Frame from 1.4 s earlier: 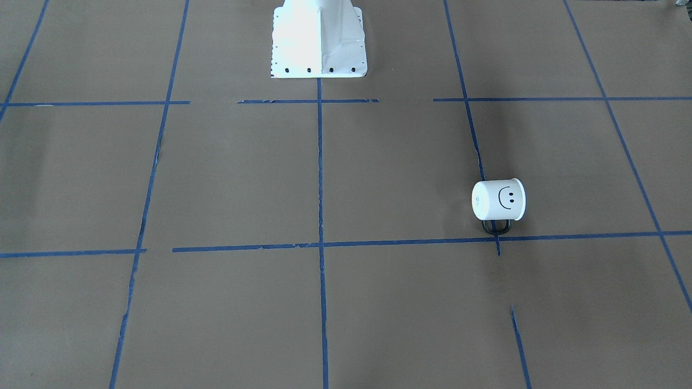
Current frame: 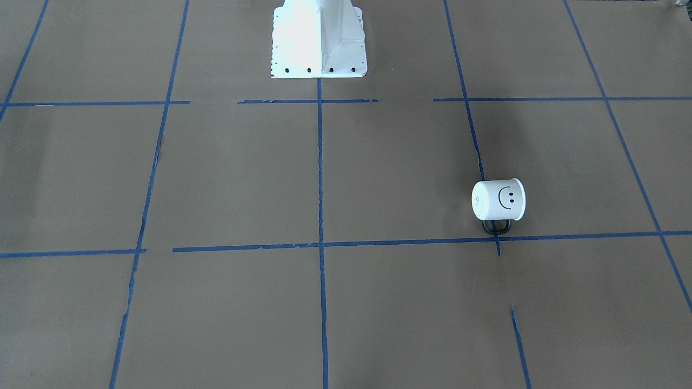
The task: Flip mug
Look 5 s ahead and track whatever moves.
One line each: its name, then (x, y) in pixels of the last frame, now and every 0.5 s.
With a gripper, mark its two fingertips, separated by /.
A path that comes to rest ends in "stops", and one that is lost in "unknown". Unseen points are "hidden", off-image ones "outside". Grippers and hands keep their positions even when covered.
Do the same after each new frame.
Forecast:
white smiley mug: (498, 202) (498, 202) (498, 202) (498, 202) (496, 202) (480, 204) (455, 202) (405, 192) (354, 181) (340, 177) (333, 173)
robot's left gripper: outside (638, 189)/(605, 183) (566, 182)/(543, 169) (535, 196)/(518, 182) (509, 200)/(496, 187) (486, 196)/(484, 194) (455, 202)/(454, 201) (409, 208)/(407, 208) (343, 184)/(342, 185) (316, 174)/(314, 175) (319, 173)/(306, 179)

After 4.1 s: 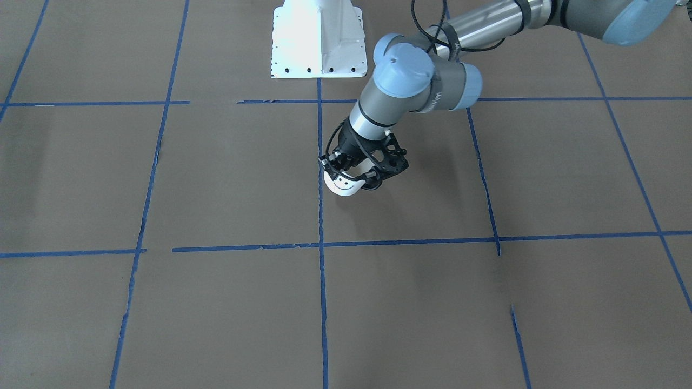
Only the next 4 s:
white smiley mug: (345, 179) (338, 176) (332, 173) (325, 170) stops
robot's left gripper: (335, 179)/(333, 180) (315, 175)/(313, 176) (321, 171)/(303, 178) (380, 168)/(340, 175) (541, 180)/(495, 178) outside/(675, 151) outside outside outside

